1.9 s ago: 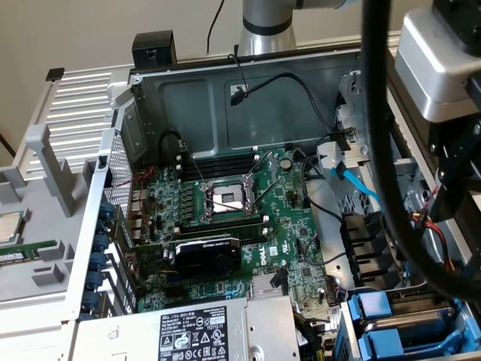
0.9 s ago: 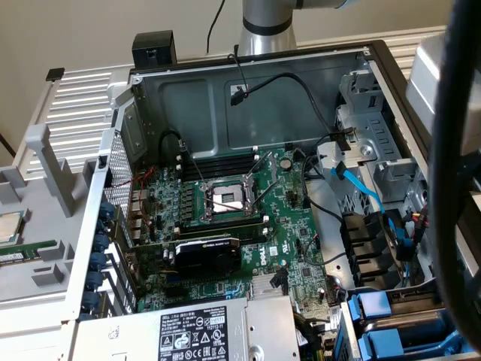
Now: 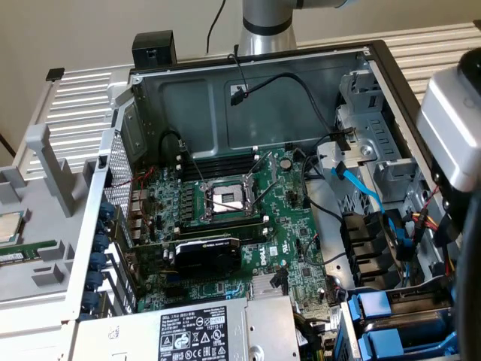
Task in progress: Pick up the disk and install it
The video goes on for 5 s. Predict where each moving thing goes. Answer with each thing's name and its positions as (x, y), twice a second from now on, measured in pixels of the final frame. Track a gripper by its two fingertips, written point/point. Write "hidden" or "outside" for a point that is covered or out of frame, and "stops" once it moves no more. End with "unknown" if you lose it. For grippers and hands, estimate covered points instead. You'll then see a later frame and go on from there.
black two-finger gripper: (437, 242)/(475, 265) (435, 244)/(472, 269) (432, 245)/(469, 273) (429, 246)/(466, 277) (426, 248)/(463, 280) (425, 250)/(460, 285) (425, 253)/(457, 289) (424, 256)/(454, 293) (424, 260)/(451, 298) (424, 263)/(448, 301) (425, 265)/(446, 304)

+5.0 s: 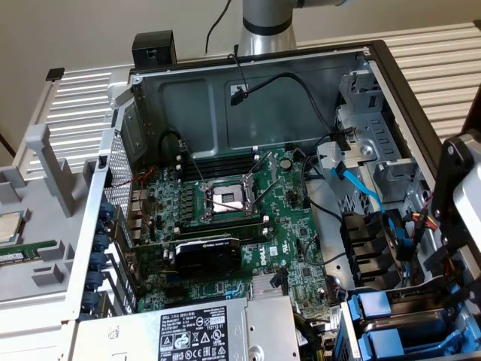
black two-finger gripper: (425, 265)/(446, 304) (425, 266)/(444, 304) (424, 267)/(442, 304) (423, 267)/(440, 305) (421, 268)/(439, 305) (420, 269)/(439, 305) (419, 269)/(438, 305) (418, 270)/(438, 305) (418, 272)/(437, 305) (421, 274)/(437, 303) (425, 277)/(436, 297)

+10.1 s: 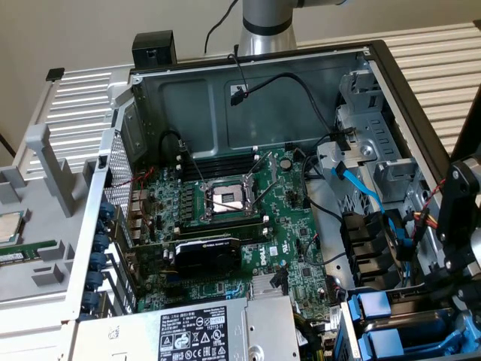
black drive cable connector: (436, 287) (438, 280) (440, 274) stops
black two-finger gripper: (425, 281)/(433, 296) (425, 272)/(433, 287) (425, 262)/(433, 278) (424, 259)/(432, 275) (424, 258)/(432, 275) (425, 259)/(433, 277) stops

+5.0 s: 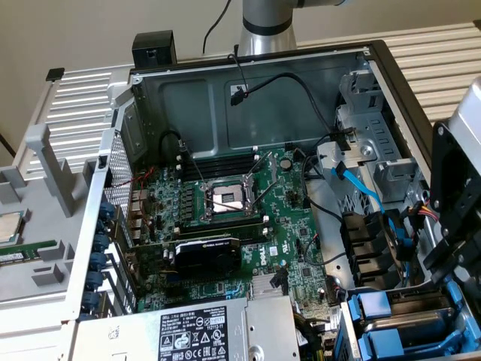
black drive cable connector: (440, 272) (439, 270) (438, 269) (437, 268) (436, 265) (435, 263) (433, 260) (432, 258) (430, 256) (428, 255) (426, 253)
black two-finger gripper: (425, 263)/(434, 280) (424, 264)/(434, 279) (424, 264)/(434, 278) (424, 264)/(434, 276) (422, 261)/(433, 273) (421, 257)/(432, 269) (420, 254)/(431, 265) (418, 252)/(429, 263) (417, 252)/(427, 261) (415, 251)/(426, 258) (413, 251)/(424, 256)

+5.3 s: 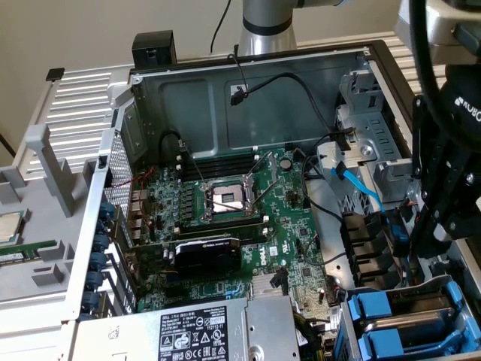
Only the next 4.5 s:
black drive cable connector: (425, 252) (422, 251) (418, 251) (417, 253) (416, 257) (415, 260) (415, 262) (416, 264) (416, 265) (414, 267)
black two-finger gripper: (412, 250)/(422, 255) (408, 250)/(419, 254) (405, 249)/(415, 253) (404, 252)/(414, 256) (404, 255)/(414, 259) (403, 258)/(413, 263) (403, 260)/(413, 265) (404, 260)/(416, 268) (404, 261)/(415, 270) (402, 262)/(413, 272)

